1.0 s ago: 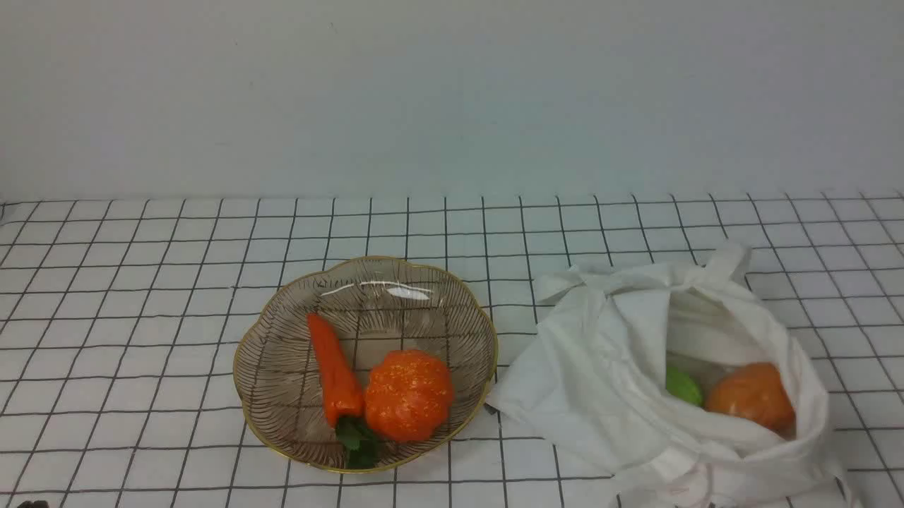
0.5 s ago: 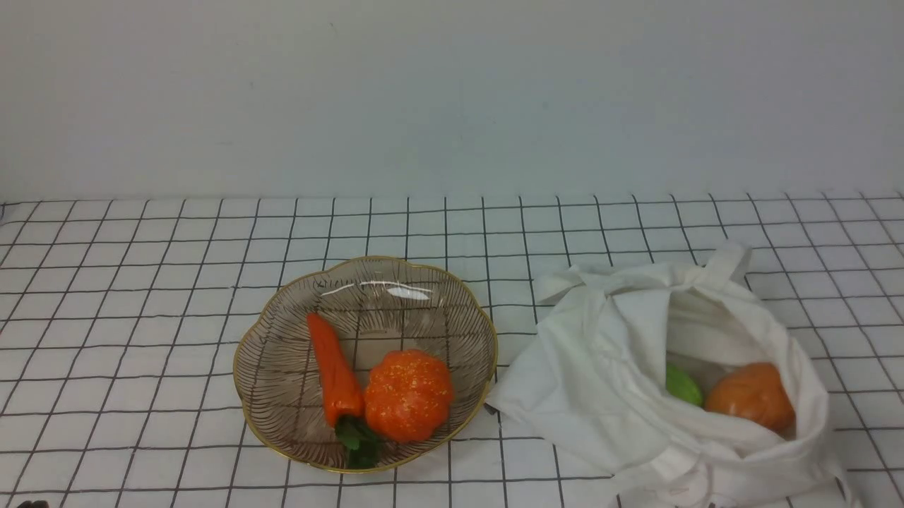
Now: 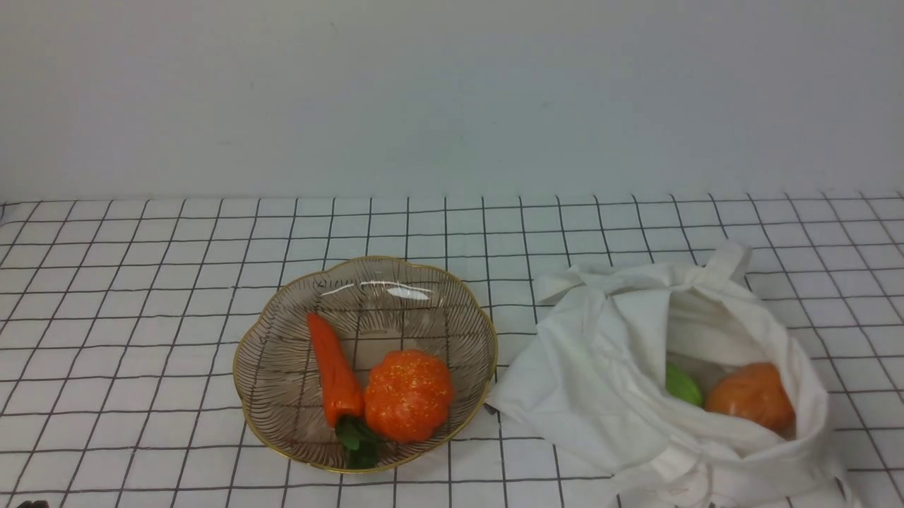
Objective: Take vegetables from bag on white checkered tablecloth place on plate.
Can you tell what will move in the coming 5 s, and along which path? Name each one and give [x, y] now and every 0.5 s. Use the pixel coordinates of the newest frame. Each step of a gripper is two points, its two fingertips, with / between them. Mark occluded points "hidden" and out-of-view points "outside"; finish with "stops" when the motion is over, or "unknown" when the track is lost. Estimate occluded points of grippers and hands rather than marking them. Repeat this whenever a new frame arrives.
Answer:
green gourd: [658, 371] [658, 371] [658, 371] [658, 371] hidden hidden [736, 387] [746, 325] [552, 303] [391, 307] [397, 329]
robot's right gripper: outside outside [787, 376]/[787, 376] [702, 355]/[707, 353] [657, 384]/[700, 361] [665, 397]/[699, 380] [765, 423]/[810, 405] [827, 378]/[882, 359] [517, 332]/[555, 302] [432, 328]/[464, 305] [439, 313]/[494, 284]

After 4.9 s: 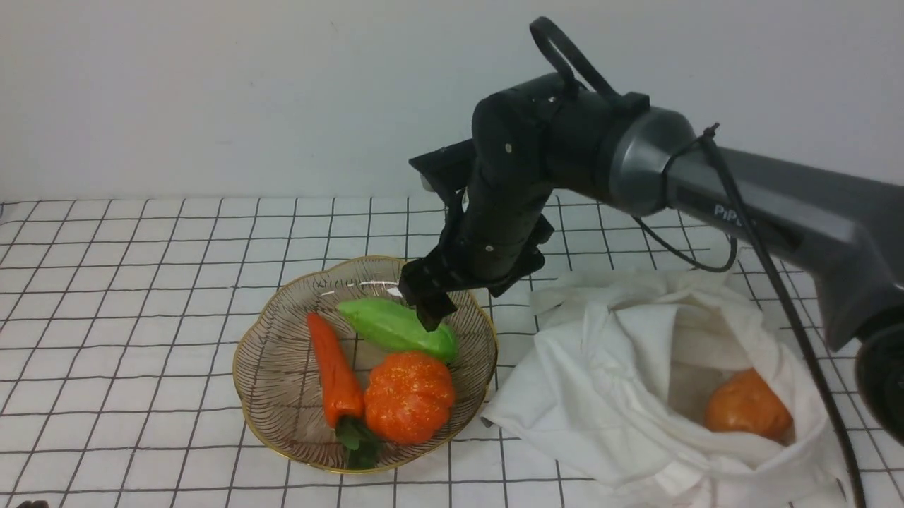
robot's right gripper: [430, 320]/[488, 290] [522, 100]/[524, 100] outside outside outside outside outside outside stops

